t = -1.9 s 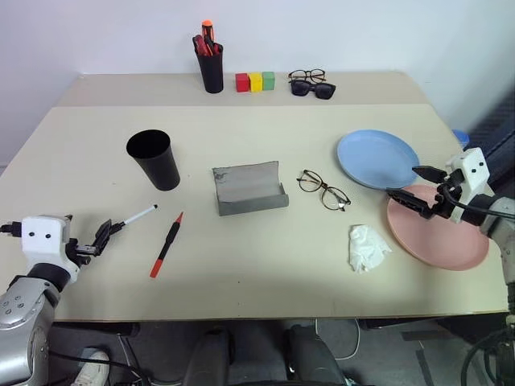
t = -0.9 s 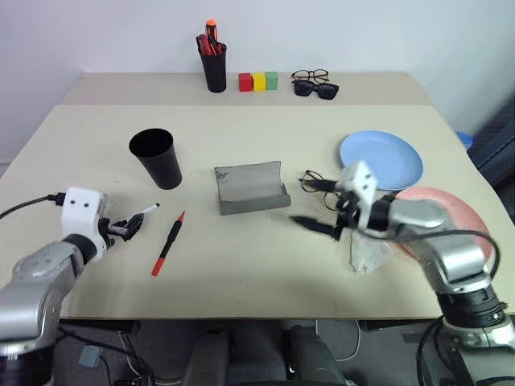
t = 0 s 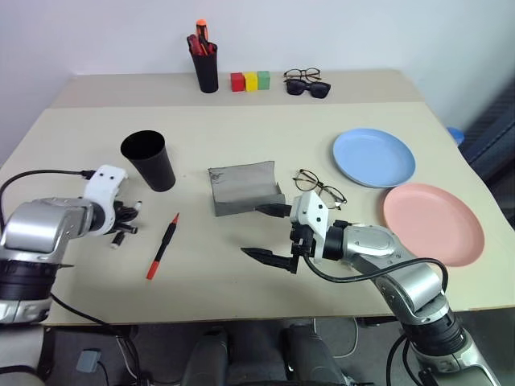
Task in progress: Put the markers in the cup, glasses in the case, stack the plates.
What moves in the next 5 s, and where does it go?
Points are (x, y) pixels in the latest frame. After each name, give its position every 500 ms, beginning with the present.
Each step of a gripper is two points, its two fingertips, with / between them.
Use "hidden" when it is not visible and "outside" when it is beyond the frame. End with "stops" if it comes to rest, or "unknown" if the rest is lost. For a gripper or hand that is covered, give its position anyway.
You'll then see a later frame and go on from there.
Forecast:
white marker with black cap: (126, 224) (76, 88) (138, 117) hidden hidden hidden hidden hidden hidden hidden hidden
red and black marker: (167, 244) (167, 244) (167, 244) (167, 244) (167, 244) (162, 246) (170, 129) (142, 118) (137, 132) hidden (159, 154)
left gripper: (137, 213)/(123, 207) (80, 79)/(66, 80) (141, 102)/(130, 101) (142, 105)/(112, 101) (178, 198)/(143, 189) (176, 236)/(163, 232) (175, 127)/(163, 123) (148, 111)/(136, 110) (139, 109)/(118, 108) (212, 143)/(181, 123) (244, 206)/(229, 188)
right gripper: (241, 249)/(254, 207) (224, 186)/(248, 150) (214, 187)/(239, 150) (216, 187)/(241, 153) (228, 193)/(246, 155) (226, 209)/(241, 168) (231, 227)/(242, 185) (217, 213)/(233, 174) (207, 200)/(227, 164) (237, 204)/(253, 167) (287, 215)/(303, 180)

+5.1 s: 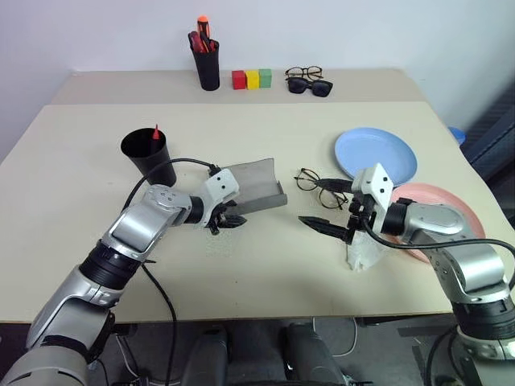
gray glasses case: (248, 188) (249, 204) (241, 216) (241, 216) (241, 216) (241, 216) (241, 216) (241, 216) (243, 217) (245, 219) (248, 234)
round thin-framed glasses: (323, 190) (323, 190) (323, 190) (321, 188) (322, 177) (293, 185) (268, 205) (243, 224) (244, 224) (245, 224) hidden
left gripper: (247, 220)/(237, 203) (243, 229)/(236, 211) (246, 234)/(244, 214) (213, 222)/(203, 203) (211, 226)/(200, 208) (197, 220)/(182, 200) (196, 216)/(176, 192) (195, 211)/(171, 184) (226, 193)/(208, 177) (243, 189)/(237, 183) (243, 225)/(238, 216)
right gripper: (298, 217)/(314, 183) (302, 221)/(322, 191) (302, 198)/(320, 183) (309, 192)/(319, 183) (316, 180)/(323, 173) (289, 183)/(294, 173) (263, 196)/(264, 179) (237, 208)/(235, 185) (266, 209)/(270, 183) (299, 230)/(311, 204) (322, 185)/(339, 166)

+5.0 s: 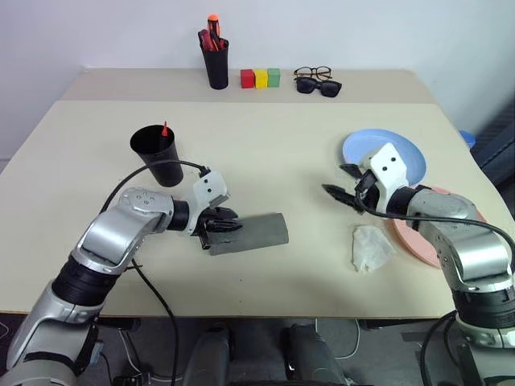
blue plate: (377, 158) (383, 158) (407, 130) (469, 194) (450, 237) stops
crumpled white tissue: (369, 248) (369, 248) (369, 248) (369, 248) (369, 248) (369, 248) (369, 248) (369, 248) (370, 240) (436, 215) (424, 226)
left gripper: (243, 225)/(238, 216) (248, 188)/(241, 179) (265, 202)/(258, 191) (279, 205)/(274, 194) (278, 209)/(272, 199) (256, 205)/(250, 195) (235, 201)/(229, 192) (248, 206)/(241, 196) (257, 209)/(252, 199) (220, 207)/(213, 199) (173, 204)/(164, 197)
right gripper: (322, 185)/(339, 166) (353, 185)/(360, 173) (378, 174)/(385, 161) (440, 232)/(449, 222) (363, 256)/(378, 236) (390, 228)/(400, 216) (418, 201)/(422, 196) (348, 253)/(375, 232) (364, 241)/(371, 236) (430, 220)/(437, 214) (398, 195)/(422, 173)

